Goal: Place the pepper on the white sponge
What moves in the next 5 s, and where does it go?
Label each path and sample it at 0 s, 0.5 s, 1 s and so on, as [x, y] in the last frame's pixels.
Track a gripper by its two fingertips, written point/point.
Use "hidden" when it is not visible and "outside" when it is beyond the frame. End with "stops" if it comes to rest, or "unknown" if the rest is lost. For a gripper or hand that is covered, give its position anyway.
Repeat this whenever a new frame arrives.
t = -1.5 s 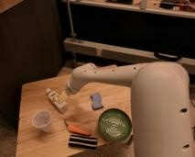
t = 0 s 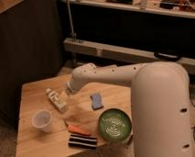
robot's right gripper: [58, 100]/[70, 87] [58, 100]/[70, 87] [58, 100]/[70, 87] [61, 102]/[73, 88] [70, 104]/[83, 88] [63, 101]/[75, 86] [62, 103]/[76, 89] [69, 110]/[82, 95] [64, 119]/[77, 101] [60, 129]/[71, 110] [57, 134]/[68, 114]

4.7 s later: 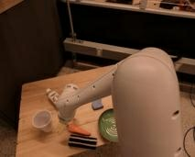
orange carrot-shaped pepper: [78, 130] [78, 130] [78, 130] [78, 128] [79, 124] [83, 116] [90, 103] [93, 107] [95, 105] [97, 104] [96, 102]
robot's right gripper: [58, 131]/[70, 112] [58, 136]/[69, 116] [62, 135]/[72, 119] [67, 127]/[70, 122] [66, 121]/[67, 120] [76, 107]/[77, 106] [83, 95]/[84, 95] [87, 97]/[88, 97] [90, 95]/[91, 95] [92, 95]/[93, 94] [92, 93]/[93, 92]

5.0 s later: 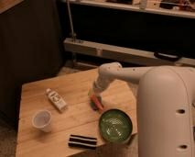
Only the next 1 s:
robot's right gripper: [92, 93]/[93, 92] [90, 93]/[96, 91] [85, 95]/[101, 89]

